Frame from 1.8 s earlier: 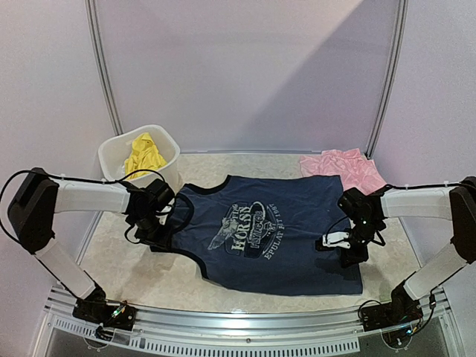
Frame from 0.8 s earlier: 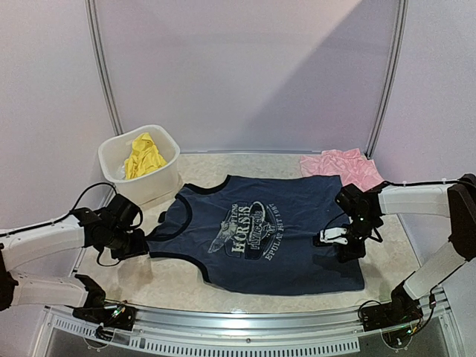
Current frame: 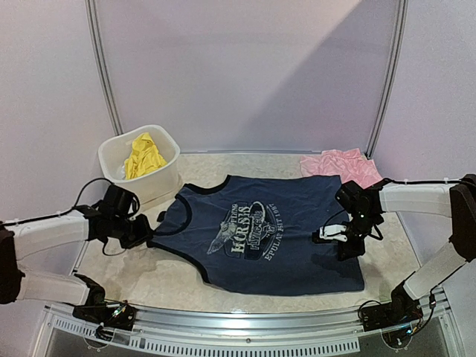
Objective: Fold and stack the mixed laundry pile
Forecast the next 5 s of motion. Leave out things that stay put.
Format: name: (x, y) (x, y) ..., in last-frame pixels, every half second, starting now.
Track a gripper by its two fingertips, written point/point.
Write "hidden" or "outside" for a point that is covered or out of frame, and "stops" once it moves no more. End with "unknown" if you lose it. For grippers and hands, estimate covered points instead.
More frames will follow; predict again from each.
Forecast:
navy printed tank top: (266, 233) (253, 234) (253, 234) (255, 236) (260, 241) (265, 244) (268, 244) stops
robot's left gripper: (152, 235)/(152, 235) (133, 250)/(138, 250) (138, 229)/(146, 229) (147, 236)/(155, 236) (146, 234)/(154, 235) (151, 215)/(160, 215) (173, 201)/(182, 200) (182, 200)/(186, 199) (206, 194)/(206, 194) (206, 198)/(214, 200) (183, 198)/(190, 199)
robot's right gripper: (340, 260)/(340, 252) (337, 258)/(337, 251) (340, 270)/(338, 261) (343, 295)/(338, 286) (350, 297)/(350, 296) (376, 290)/(375, 289) (370, 262)/(364, 249) (353, 260)/(349, 248) (335, 254)/(333, 243) (330, 253)/(330, 243) (329, 254)/(329, 244)

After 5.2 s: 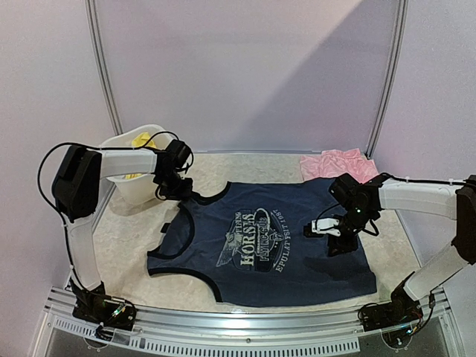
navy printed tank top: (269, 244) (269, 244) (269, 244) (277, 245) stops
robot's left gripper: (181, 199)/(188, 199) (170, 197)/(179, 198) (164, 206)/(173, 207) (176, 201)/(184, 201) (194, 202)/(202, 201) (208, 195)/(216, 193) (210, 203)/(212, 202) (213, 215)/(221, 216) (192, 175)/(199, 175) (203, 197)/(210, 197) (213, 209)/(219, 210)
robot's right gripper: (330, 255)/(330, 246) (335, 248)/(337, 240) (344, 246)/(346, 239) (351, 245)/(353, 238) (351, 244)/(353, 237) (351, 244)/(353, 237) (352, 245)/(354, 238) stops

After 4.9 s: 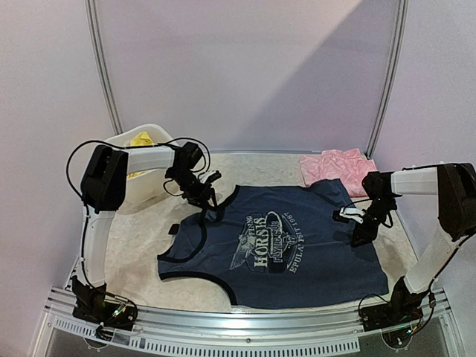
robot's left gripper: (211, 209)/(217, 209) (215, 209)/(215, 209) (195, 185)/(197, 185) (176, 189)/(179, 189) (174, 182)/(183, 182) (157, 248)/(167, 250) (169, 257)/(177, 258) (147, 273)/(155, 273) (137, 247)/(145, 246) (146, 265)/(158, 264) (148, 278)/(160, 274)
robot's right gripper: (354, 247)/(356, 240) (354, 247)/(356, 240) (354, 247)/(356, 240) (354, 247)/(356, 240) (342, 198)/(345, 192) (323, 202)/(326, 197) (321, 203)/(324, 197) stops

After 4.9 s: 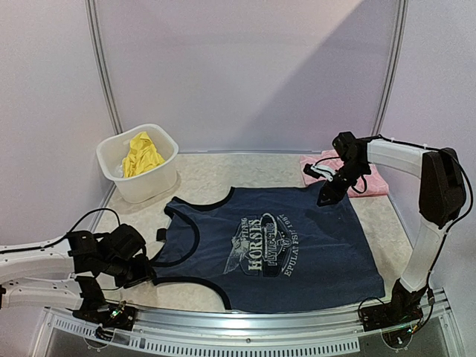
navy printed tank top: (271, 250) (270, 250) (255, 257) stops
robot's left gripper: (144, 280)/(156, 276) (158, 274)/(159, 273) (130, 283)/(140, 278) (134, 229)/(155, 227) (179, 183)/(197, 185) (210, 177)/(225, 181) (202, 179)/(223, 181) (199, 180)/(220, 179) (202, 185)/(222, 183) (203, 185)/(222, 182) (204, 192)/(218, 190)
robot's right gripper: (318, 205)/(322, 199) (318, 205)/(322, 199) (318, 206)/(321, 201) (318, 205)/(322, 199) (334, 175)/(338, 171) (332, 186)/(336, 182) (330, 187)/(335, 183) (328, 184)/(333, 180) stops

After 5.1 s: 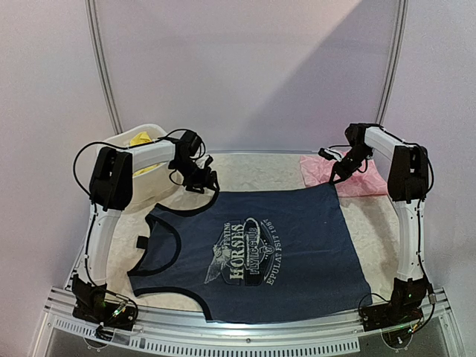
robot's left gripper: (204, 192)/(218, 190) (213, 192)/(221, 190) (221, 192)/(221, 192) (221, 190)/(221, 190) (219, 187)/(219, 187) (219, 192)/(219, 192) (217, 209)/(217, 209) (215, 213)/(215, 213) (212, 220)/(212, 220) (202, 223)/(209, 223) (171, 185)/(184, 187)
robot's right gripper: (331, 183)/(331, 183) (331, 183)/(331, 183) (331, 185)/(331, 185) (336, 182)/(336, 181) (338, 188)/(338, 188) (341, 198)/(342, 198) (345, 210)/(345, 210) (345, 217)/(345, 216) (345, 222)/(345, 222) (344, 228)/(347, 224) (335, 202)/(340, 196)

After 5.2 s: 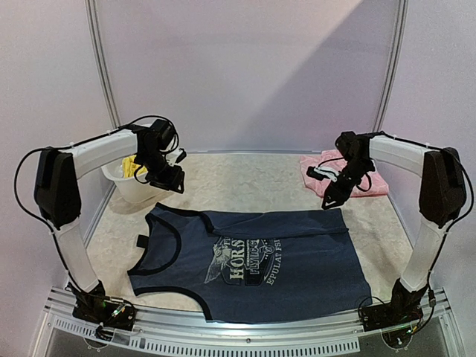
robot's left gripper: (171, 189)/(183, 192) (193, 199)/(204, 205) (214, 205)/(221, 217) (211, 219)/(215, 231) (212, 227)/(214, 235) (214, 230)/(214, 231) (212, 222)/(212, 222) (211, 238)/(211, 238) (206, 234)/(209, 242) (178, 192)/(187, 201) (172, 192)/(182, 201)
robot's right gripper: (323, 208)/(327, 202) (330, 228)/(332, 219) (340, 233)/(341, 224) (341, 229)/(341, 226) (341, 229)/(341, 226) (341, 228)/(342, 227) (347, 223)/(347, 223) (351, 237)/(351, 236) (349, 244)/(349, 238) (339, 224)/(340, 217) (334, 226)/(336, 220)

